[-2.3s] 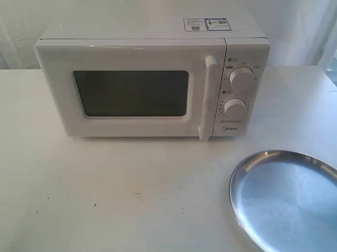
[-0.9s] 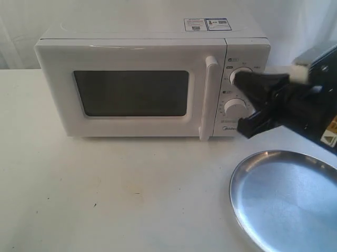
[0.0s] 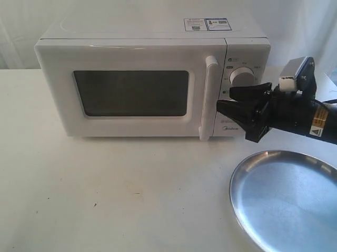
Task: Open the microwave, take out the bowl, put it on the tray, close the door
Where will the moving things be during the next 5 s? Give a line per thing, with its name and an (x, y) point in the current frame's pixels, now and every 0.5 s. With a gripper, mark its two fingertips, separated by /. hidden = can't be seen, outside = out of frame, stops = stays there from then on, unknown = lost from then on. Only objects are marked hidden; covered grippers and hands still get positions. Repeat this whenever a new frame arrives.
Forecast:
robot's right gripper: (216, 106)/(228, 93) (197, 119)/(207, 106) (200, 113)/(204, 108) (200, 114)/(203, 109) (195, 116)/(198, 110) (158, 152)/(158, 152) (183, 116)/(183, 116) (210, 109)/(210, 109) (231, 108)/(231, 108) (220, 120)/(226, 108) (199, 113)/(207, 96)

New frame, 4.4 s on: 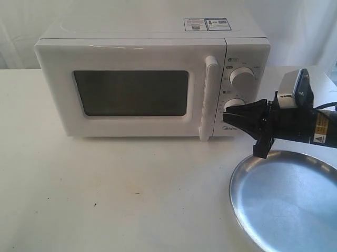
white microwave door: (133, 89) (132, 89) (131, 89) (132, 89) (132, 89) (131, 91) (128, 98) (121, 118) (117, 123) (113, 126) (79, 143)
robot's right gripper: (223, 117)/(225, 113) (202, 112)/(210, 95) (198, 113)/(206, 99) (207, 122)/(215, 111) (203, 112)/(211, 101) (194, 114)/(198, 109) (187, 140)/(188, 132) (187, 159)/(187, 157) (209, 110)/(209, 110) (195, 116)/(195, 115) (177, 132)/(178, 132)

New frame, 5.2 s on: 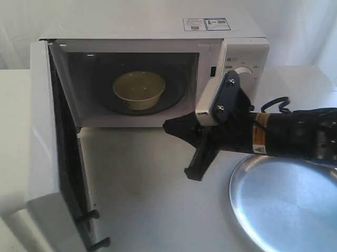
white microwave door: (58, 153) (36, 151) stops
cream bowl: (139, 90) (139, 90) (139, 90) (139, 87) hidden (304, 177) (304, 193) (305, 199) stops
robot's right gripper: (164, 126)/(164, 126) (125, 125)/(135, 101) (124, 111)/(133, 89) (130, 113)/(131, 111) (140, 147)/(142, 145) (257, 196)/(259, 195) (273, 211)/(275, 209) (276, 217)/(284, 210) (152, 69)/(152, 69) outside outside

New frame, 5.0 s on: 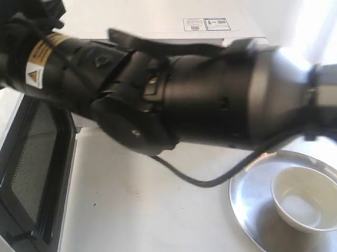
white microwave door: (36, 151) (47, 153) (96, 128) (130, 98) (133, 89) stops
robot's right gripper: outside outside (13, 93)/(13, 93) (169, 4)/(169, 4) outside (258, 93)/(258, 93) outside outside outside outside outside

